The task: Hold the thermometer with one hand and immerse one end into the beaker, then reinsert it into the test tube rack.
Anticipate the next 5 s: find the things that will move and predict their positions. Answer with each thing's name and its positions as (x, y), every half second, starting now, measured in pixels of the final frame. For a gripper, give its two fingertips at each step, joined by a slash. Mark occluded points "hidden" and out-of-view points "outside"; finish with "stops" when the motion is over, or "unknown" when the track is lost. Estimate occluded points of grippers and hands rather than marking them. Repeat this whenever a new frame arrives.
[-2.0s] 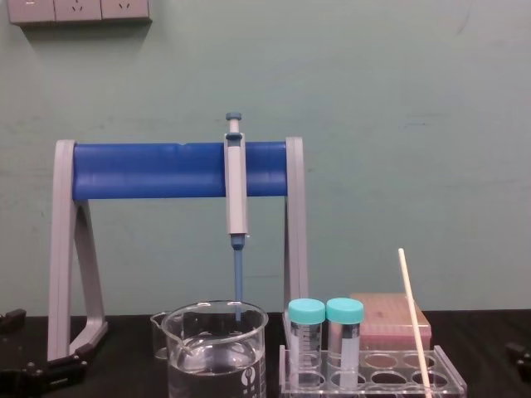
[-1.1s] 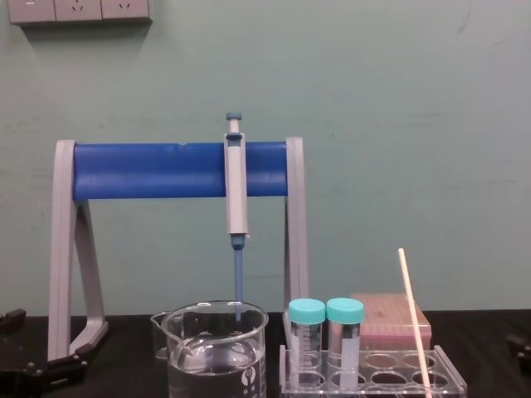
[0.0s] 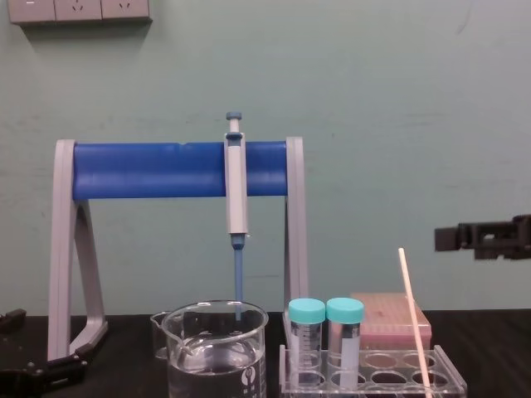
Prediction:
white rod thermometer: (419, 348) (419, 348) (419, 348) (419, 348) (419, 348) (417, 348) (417, 342) (419, 326) (426, 270) (399, 192) (312, 147)
right gripper: (463, 235)/(438, 240) (415, 252)/(394, 257) (395, 263)/(376, 269) (392, 264)/(373, 269) (398, 265)/(379, 271) (398, 271)/(392, 272) (399, 265)/(397, 264) (404, 246)/(403, 245) (415, 189)/(414, 187) (396, 110)/(394, 110) (311, 59)/(310, 60)

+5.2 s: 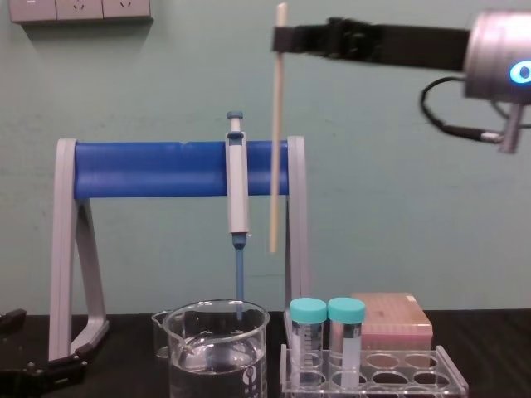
white rod thermometer: (277, 129) (228, 172) (216, 213) (211, 241) (210, 254) (214, 273) (214, 277) stops
right gripper: (277, 39)/(276, 41) (222, 89)/(224, 87) (207, 133)/(209, 131) (200, 163)/(202, 161) (198, 177)/(201, 174) (202, 195)/(203, 191) (202, 197)/(204, 195) stops

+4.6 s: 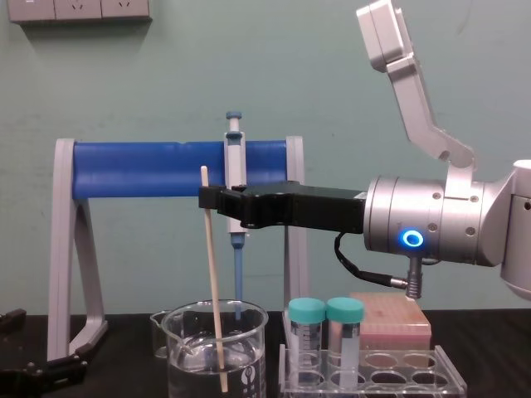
white rod thermometer: (213, 279) (213, 279) (213, 279) (213, 279) (213, 279) (213, 279) (213, 279) (213, 279) (213, 279) (213, 279) (208, 262)
right gripper: (202, 198)/(204, 196) (202, 198)/(204, 196) (202, 198)/(204, 196) (202, 198)/(204, 196) (202, 198)/(204, 196) (202, 198)/(204, 196) (202, 198)/(204, 196) (202, 198)/(204, 196) (202, 198)/(204, 196) (202, 198)/(204, 196) (199, 181)/(200, 179)

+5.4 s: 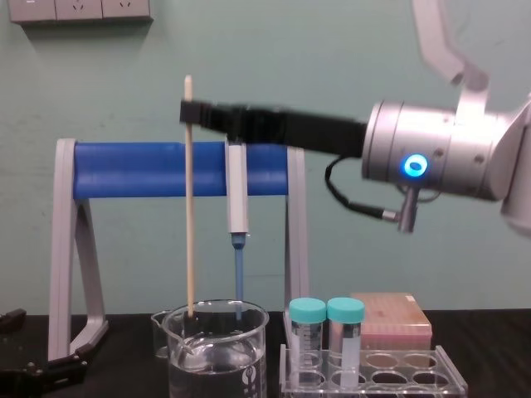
white rod thermometer: (189, 197) (238, 143) (301, 99) (372, 153) (428, 201) (426, 226) (425, 250) (423, 274) (421, 293) (418, 311) (415, 326)
right gripper: (183, 113)/(186, 110) (233, 53)/(235, 52) (296, 0)/(299, 0) (368, 61)/(370, 61) (425, 115)/(427, 115) (421, 141)/(423, 140) (417, 167)/(419, 165) (412, 191)/(415, 190) (408, 212)/(411, 209) (403, 232)/(407, 229) (400, 248)/(404, 245)

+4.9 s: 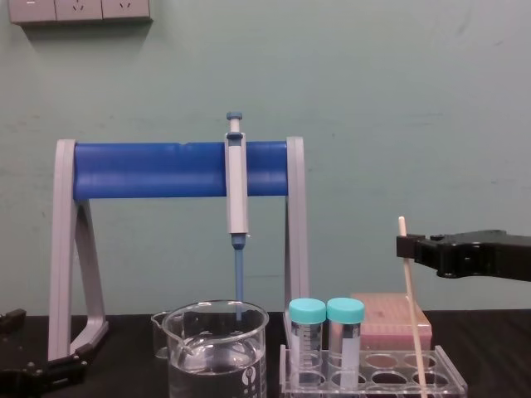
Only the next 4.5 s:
white rod thermometer: (416, 326) (415, 328) (413, 330) (416, 339) (420, 348) stops
right gripper: (400, 248)/(404, 245) (398, 251)/(403, 247) (397, 253)/(401, 250) (387, 254)/(407, 247) (374, 255)/(414, 244) (371, 257)/(420, 243) (351, 167)/(407, 158) (387, 206)/(448, 198) (422, 246)/(490, 237) (444, 269)/(514, 261)

